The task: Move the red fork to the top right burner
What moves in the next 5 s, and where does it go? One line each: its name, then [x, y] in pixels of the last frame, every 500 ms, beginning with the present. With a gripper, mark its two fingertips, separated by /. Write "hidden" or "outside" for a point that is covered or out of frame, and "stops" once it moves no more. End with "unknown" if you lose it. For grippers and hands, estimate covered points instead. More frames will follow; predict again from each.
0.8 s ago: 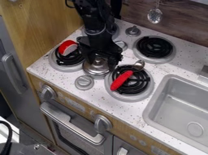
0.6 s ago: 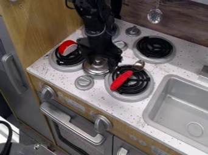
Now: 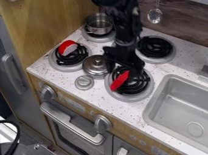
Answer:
red-handled metal spoon: [127, 75] [127, 75] [127, 75] [127, 75] [127, 75] [127, 75] [125, 74] [139, 64] [148, 51] [153, 46] [156, 45]
black robot gripper: [110, 72]/[131, 81] [115, 81]/[136, 90] [114, 77]/[134, 85] [113, 76]/[132, 84] [112, 79]/[131, 86] [111, 80]/[129, 87] [112, 80]/[123, 86] [126, 72]/[136, 76] [136, 61]/[147, 65] [142, 56]/[152, 59] [143, 53]/[159, 57]

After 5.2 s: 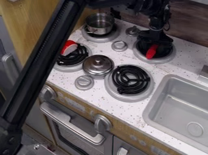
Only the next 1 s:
black robot gripper: [143, 52]/[163, 57] [137, 55]/[157, 60] [129, 58]/[150, 64]

